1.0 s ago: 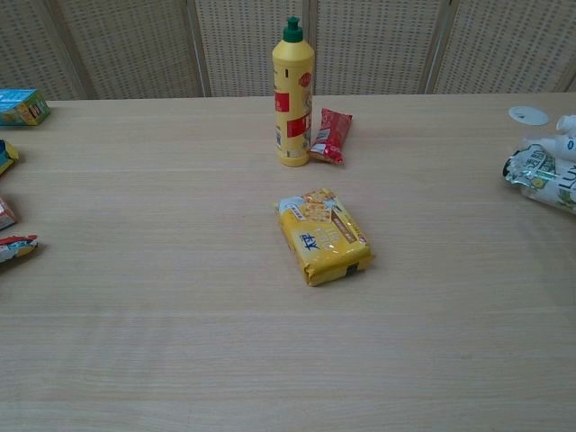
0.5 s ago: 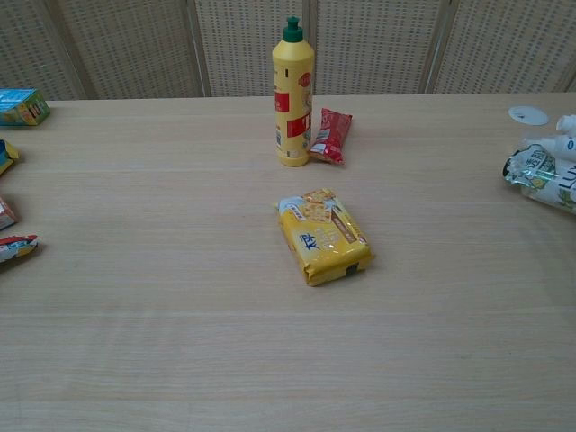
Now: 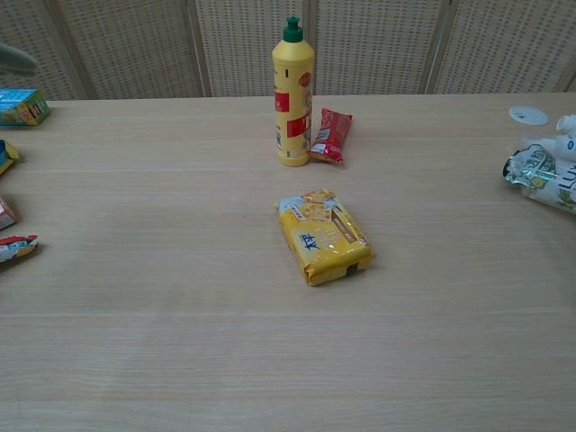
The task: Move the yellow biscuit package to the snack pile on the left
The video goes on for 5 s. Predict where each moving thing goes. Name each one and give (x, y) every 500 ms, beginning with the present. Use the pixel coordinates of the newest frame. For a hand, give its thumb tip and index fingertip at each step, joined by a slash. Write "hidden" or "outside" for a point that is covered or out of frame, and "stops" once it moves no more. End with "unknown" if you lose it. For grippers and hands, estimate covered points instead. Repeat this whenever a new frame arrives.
yellow biscuit package: (324, 237) (324, 237) (324, 237) (324, 237) (324, 237) (324, 236) (327, 227) stops
robot hand: (0, 162)/(39, 69) (85, 197)/(140, 111) (170, 215)/(225, 142) (231, 226)/(277, 162) (280, 233)/(319, 171) (303, 240)/(347, 182) (309, 240)/(353, 198) (305, 237)/(352, 197) (301, 244)/(357, 182) (293, 247)/(352, 184) (297, 249)/(364, 196)

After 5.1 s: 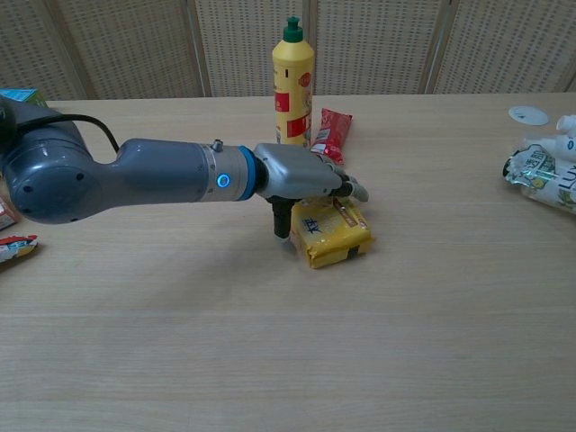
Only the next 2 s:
yellow biscuit package: (327, 222) (296, 193) (271, 137) (112, 13) hidden
robot hand: (298, 249)/(367, 199) (273, 219)/(323, 171) (249, 167)/(301, 105) (93, 56)/(157, 0) outside

